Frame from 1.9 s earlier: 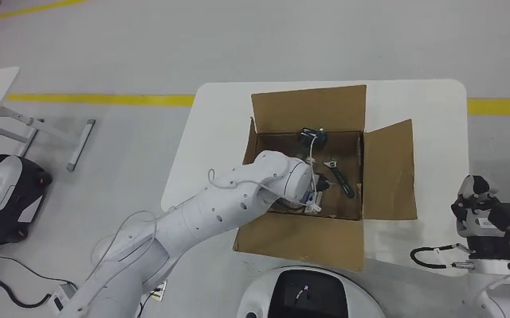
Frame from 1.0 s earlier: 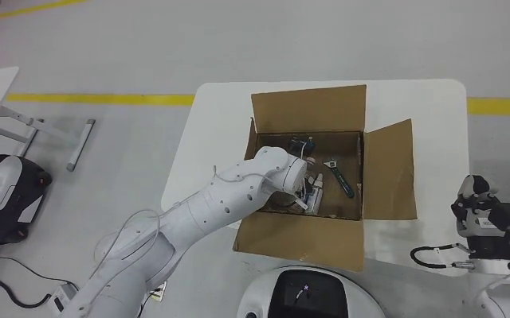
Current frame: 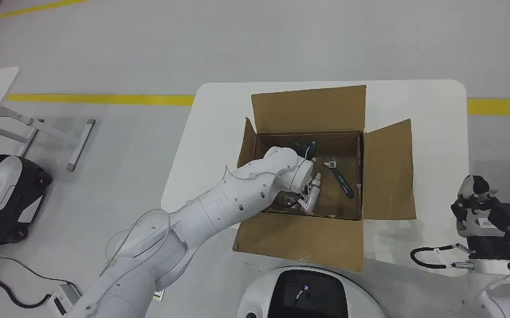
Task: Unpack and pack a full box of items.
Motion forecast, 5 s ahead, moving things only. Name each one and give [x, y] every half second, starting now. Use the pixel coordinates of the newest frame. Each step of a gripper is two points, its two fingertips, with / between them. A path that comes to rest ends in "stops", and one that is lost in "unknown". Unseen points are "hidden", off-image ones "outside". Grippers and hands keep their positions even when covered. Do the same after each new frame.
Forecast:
open cardboard box: [312, 175] [312, 175] [312, 175] [312, 175] [312, 175] [312, 175] [312, 175] [318, 173] [328, 170] [337, 168] [343, 167]
clear plastic water bottle: [300, 182] [300, 182] [300, 182] [298, 171] [296, 161] [294, 150] [294, 150] [294, 150] [288, 142] [277, 131] [262, 125]
small white spray bottle: [312, 195] [316, 196] [314, 196] [312, 195] [310, 195] [308, 194] [307, 194] [313, 193] [320, 189] [326, 186] [333, 185]
green-handled adjustable wrench: [339, 178] [339, 178] [339, 178] [339, 178] [339, 178] [339, 178] [339, 178] [346, 177] [355, 174] [363, 172] [368, 172]
left gripper: [308, 189]/[288, 179] [308, 188]/[290, 179] [308, 188]/[290, 179] [305, 180]/[287, 170] [302, 171]/[284, 161] [300, 163]/[280, 153] [300, 163]/[280, 153] [300, 163]/[280, 153] [293, 156]/[275, 147] [282, 145]/[264, 137] [268, 138]/[250, 131]
right gripper: [467, 178]/[481, 180] [467, 178]/[481, 180] [467, 178]/[481, 180] [446, 181]/[468, 181] [426, 184]/[456, 183] [405, 187]/[443, 184] [392, 180]/[421, 178] [402, 172]/[420, 170] [419, 169]/[434, 169] [432, 168]/[447, 168] [441, 167]/[457, 168]

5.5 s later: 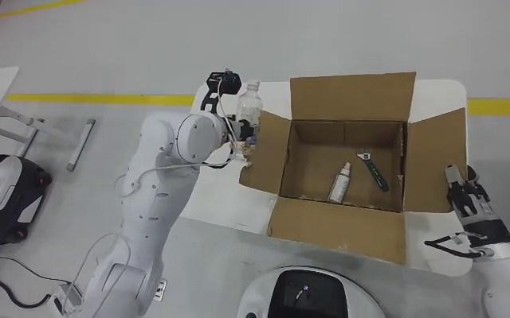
open cardboard box: [349, 165] [349, 165] [349, 165] [349, 165] [349, 165] [349, 165] [349, 165] [348, 165] [343, 164] [333, 163] [328, 162]
clear plastic water bottle: [248, 120] [229, 120] [214, 134] [216, 156] [217, 177] [220, 188] [223, 194] [224, 197] stops
small white spray bottle: [340, 184] [338, 183] [337, 183] [337, 183] [337, 183] [337, 183] [337, 183] [337, 183] [333, 182] [326, 181] [326, 181]
green-handled adjustable wrench: [374, 171] [374, 171] [374, 171] [374, 171] [374, 171] [374, 171] [374, 171] [373, 171] [368, 170] [359, 168] [355, 168]
left gripper: [254, 131]/[237, 126] [240, 128]/[218, 124] [223, 143]/[204, 138] [223, 164]/[205, 158] [223, 185]/[207, 179] [226, 195]/[209, 189] [229, 200]/[212, 194] [234, 203]/[213, 194] [241, 204]/[213, 188] [247, 203]/[217, 179] [259, 210]/[231, 174]
right gripper: [450, 166]/[467, 168] [451, 165]/[467, 167] [451, 165]/[467, 167] [451, 165]/[467, 167] [451, 165]/[467, 167] [451, 165]/[467, 167] [451, 165]/[467, 167] [449, 165]/[465, 167] [442, 164]/[458, 167] [430, 162]/[446, 166] [438, 160]/[456, 166]

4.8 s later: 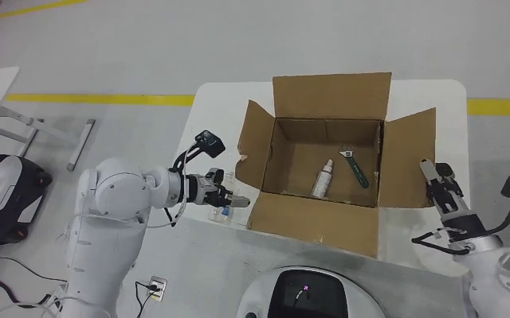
left gripper: [249, 202]/[218, 174] [268, 209]/[240, 170] [286, 208]/[257, 162] [304, 206]/[274, 155] [316, 198]/[285, 151] [328, 190]/[297, 147] [341, 182]/[308, 143] [349, 181]/[316, 149] [351, 187]/[317, 164] [351, 191]/[316, 171] [351, 196]/[318, 178]
right gripper: [424, 161]/[439, 165] [449, 161]/[466, 167] [471, 165]/[486, 168] [489, 168]/[504, 169] stops

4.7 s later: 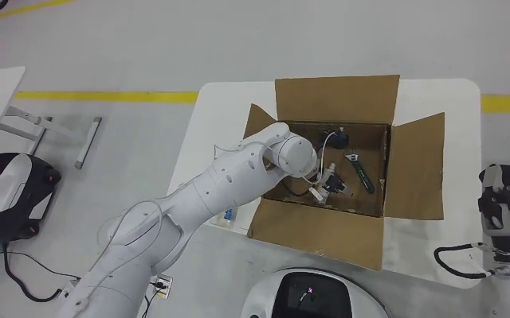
small white spray bottle: [324, 186] [326, 186] [330, 186] [330, 186] [331, 183] [336, 172] [333, 161] [323, 154] [304, 150] [285, 147] [264, 148]
left gripper: [353, 195]/[317, 175] [349, 196]/[318, 181] [337, 191]/[323, 183] [337, 190]/[323, 182] [339, 188]/[324, 180] [345, 177]/[329, 168] [342, 166]/[327, 154] [334, 158]/[318, 144] [315, 154]/[299, 140] [296, 151]/[279, 137] [275, 151]/[258, 138]
right gripper: [489, 168]/[504, 169] [489, 168]/[504, 169] [489, 168]/[504, 169] [489, 168]/[504, 169] [489, 168]/[504, 169] [481, 169]/[497, 171] [442, 177]/[466, 180] [421, 181]/[449, 184] [428, 177]/[452, 180] [435, 174]/[455, 176] [440, 172]/[459, 174]

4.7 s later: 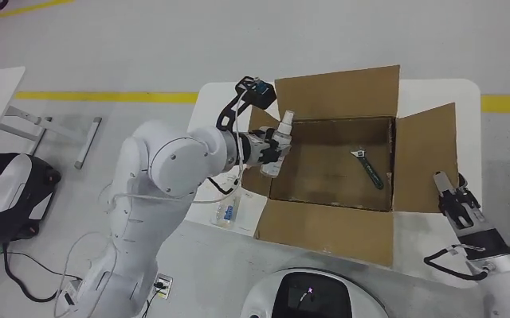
open cardboard box: [340, 164] [342, 163] [344, 163] [345, 163] [347, 164] [349, 166] [350, 166] stops
clear plastic water bottle: [228, 203] [228, 203] [228, 203] [228, 203] [228, 203] [227, 203] [224, 202] [219, 200] [216, 199] [213, 198] [212, 197]
small white spray bottle: [277, 145] [256, 149] [234, 152] [216, 169] [215, 194] [231, 204] [239, 208] [240, 208] [242, 209] stops
green-handled adjustable wrench: [368, 169] [370, 169] [371, 169] [372, 169] [373, 170] [375, 171] stops
left gripper: [288, 149]/[272, 135] [266, 153]/[249, 140] [244, 156]/[227, 144] [226, 171]/[209, 161] [225, 195]/[209, 187] [239, 205]/[224, 198] [249, 209]/[233, 202] [251, 207]/[233, 200] [258, 204]/[234, 194] [264, 201]/[235, 188] [258, 175]/[218, 155]
right gripper: [438, 173]/[457, 174] [442, 172]/[460, 174] [445, 172]/[463, 175] [447, 172]/[465, 176] [449, 174]/[467, 177] [452, 176]/[471, 179] [452, 179]/[472, 182] [455, 180]/[475, 184] stops

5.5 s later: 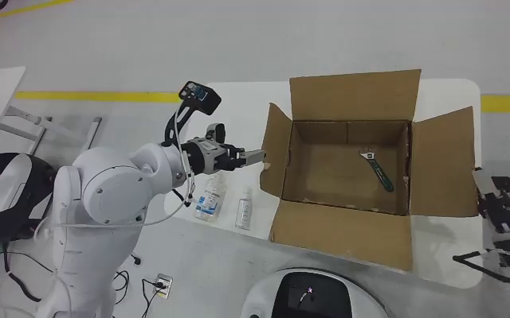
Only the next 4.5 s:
left gripper: [265, 154]/[221, 128] [265, 135]/[220, 113] [265, 134]/[218, 111] [265, 132]/[217, 110] [265, 132]/[217, 110] [246, 101]/[197, 93] stops
right gripper: [477, 169]/[505, 179] [438, 164]/[504, 165] [419, 158]/[469, 153] [399, 152]/[433, 142] [380, 144]/[410, 130] [371, 153]/[402, 138] [360, 165]/[386, 155] [361, 167]/[385, 159] [363, 167]/[385, 160] [365, 165]/[386, 157]

